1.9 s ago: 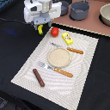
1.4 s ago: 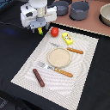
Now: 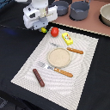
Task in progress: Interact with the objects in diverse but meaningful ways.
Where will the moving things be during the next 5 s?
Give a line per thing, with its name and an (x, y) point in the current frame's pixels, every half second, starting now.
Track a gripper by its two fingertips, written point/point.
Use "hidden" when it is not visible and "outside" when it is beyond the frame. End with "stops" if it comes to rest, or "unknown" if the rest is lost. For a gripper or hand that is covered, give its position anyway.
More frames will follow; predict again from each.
yellow toy banana: (43, 28) (41, 25) (41, 26) (46, 28) (51, 28) (55, 32) (58, 39) (59, 47) (60, 54) (60, 56) (61, 56)
gripper: (41, 29)/(44, 28) (39, 24)/(41, 23) (39, 28)/(42, 26) (44, 29)/(47, 27) (48, 29)/(51, 27) (52, 33)/(56, 32) (55, 39)/(58, 38) (56, 49)/(60, 47) (57, 54)/(60, 52) (54, 54)/(66, 49) (54, 40)/(69, 34)

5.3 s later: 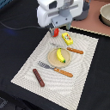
red toy tomato: (55, 32) (55, 32) (55, 32) (55, 32) (55, 32) (55, 32) (54, 32) (54, 32) (56, 23) (59, 4) (61, 0)
gripper: (53, 31)/(67, 25) (50, 21)/(63, 17) (49, 21)/(63, 19) (48, 24)/(62, 24) (46, 27)/(59, 27) (47, 29)/(59, 29) (48, 29)/(59, 29) (50, 29)/(58, 29) (53, 20)/(61, 20) (55, 1)/(64, 0) outside

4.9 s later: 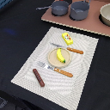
red toy tomato: (61, 0) hidden (60, 0) (59, 0) (58, 0) (60, 5) (59, 5) (60, 6) (61, 6) stops
gripper: outside outside outside outside outside outside outside outside outside (58, 3)/outside (57, 13)/(62, 5)

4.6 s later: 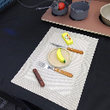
red toy tomato: (61, 6) (61, 6) hidden hidden hidden hidden (64, 7) (65, 4) hidden hidden (55, 8)
gray frying pan: (58, 8) (58, 8) (58, 8) (58, 8) (58, 8) (59, 8) (59, 8) (60, 7) (62, 3) (61, 4) (58, 8)
gray saucepan with spout: (80, 10) (80, 10) (80, 10) (80, 10) (80, 10) (80, 10) (80, 10) (80, 10) (80, 10) (81, 11) (81, 13)
gripper: (58, 6)/outside (56, 13)/(62, 6) (55, 15)/(61, 8) (55, 17)/(60, 9) (55, 17)/(60, 10) (55, 16)/(59, 10) (58, 12)/(59, 11) (60, 10)/(60, 10) (61, 7)/(62, 7) (64, 3)/(64, 3) (60, 10)/(60, 10)

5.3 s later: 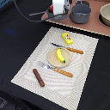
red toy tomato: (54, 9) (46, 19) (38, 29) hidden hidden (35, 46) (33, 44) (33, 42) (33, 42) (33, 42) hidden
gray frying pan: (56, 12) (49, 22) (41, 33) (33, 42) (30, 46) stops
gripper: (58, 15)/(58, 15) (52, 25)/(52, 25) (44, 37)/(44, 37) (35, 48)/(35, 48) (31, 54)/(31, 51) (31, 48)/(31, 38) (37, 38)/(38, 27) (49, 30)/(49, 20) (54, 27)/(56, 17) (55, 34)/(62, 24) (47, 48)/(57, 38)

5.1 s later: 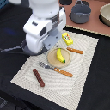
brown toy sausage: (39, 78) (39, 78) (39, 78) (39, 78) (39, 78) (39, 78) (38, 79) (38, 80) (49, 73) (61, 58) (73, 41)
gripper: (44, 51)/(55, 41) (34, 63)/(47, 53) (34, 71)/(50, 63) (30, 77)/(47, 70) (26, 81)/(42, 74) (27, 83)/(43, 76) (31, 82)/(41, 78) (36, 81)/(39, 80) (46, 77)/(50, 75) (62, 59)/(65, 57) (74, 41)/(77, 39)

